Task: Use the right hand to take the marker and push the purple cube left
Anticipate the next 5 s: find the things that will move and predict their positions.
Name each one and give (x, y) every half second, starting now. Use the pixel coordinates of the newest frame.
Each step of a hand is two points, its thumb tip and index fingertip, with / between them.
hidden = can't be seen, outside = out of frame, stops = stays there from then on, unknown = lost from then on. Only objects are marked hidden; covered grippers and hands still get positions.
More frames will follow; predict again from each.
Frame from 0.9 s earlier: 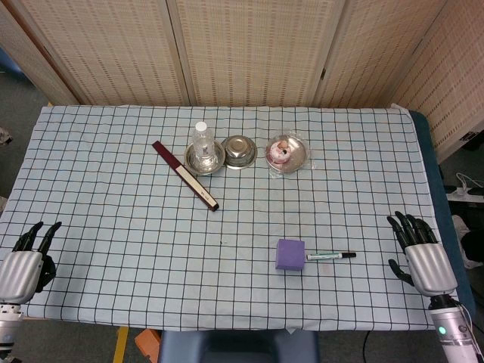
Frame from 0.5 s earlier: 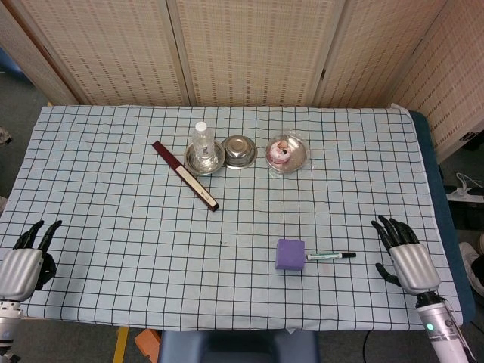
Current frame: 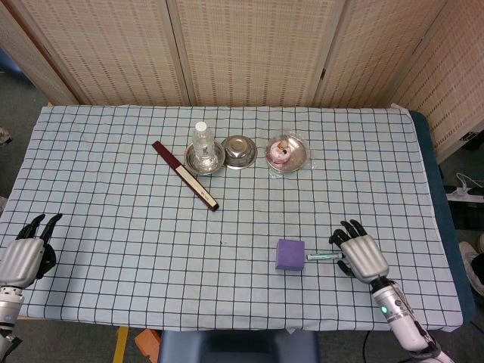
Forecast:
purple cube: (290, 255) (290, 255) (290, 255) (290, 255) (290, 255) (290, 255) (266, 254) (238, 257) (221, 259) (208, 258) (185, 253)
green marker with black cap: (331, 256) (331, 256) (333, 260) (335, 263) (336, 262) (330, 254) (304, 251) (276, 252) (259, 256) (246, 256) (223, 251)
left robot hand: (50, 247)/(61, 214) (49, 246)/(60, 213) (46, 245)/(58, 213) (44, 244)/(53, 213) (42, 246)/(51, 214) (43, 247)/(53, 214) (44, 245)/(55, 213) (44, 245)/(54, 213) stops
right robot hand: (339, 262)/(330, 241) (327, 261)/(320, 247) (326, 264)/(320, 249) (327, 266)/(321, 252) (328, 265)/(323, 251) (323, 258)/(317, 243) (296, 255)/(289, 239) (266, 255)/(259, 241) (249, 259)/(242, 246) (236, 259)/(229, 246) (213, 255)/(206, 240)

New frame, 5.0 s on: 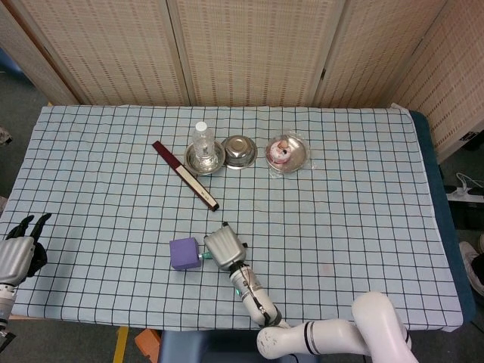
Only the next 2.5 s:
purple cube: (185, 253) (166, 253) (159, 253) stops
green marker with black cap: (223, 251) (204, 251) (206, 249) (278, 237) (314, 250) (314, 250)
left robot hand: (41, 246)/(51, 214) (37, 244)/(46, 213) (36, 245)/(45, 214) (40, 246)/(51, 214) (42, 248)/(53, 216) (47, 252)/(59, 219)
right robot hand: (213, 255)/(206, 240) (194, 255)/(188, 241) (194, 253)/(188, 240) (267, 240)/(261, 226) (306, 250)/(295, 225) (355, 252)/(347, 211)

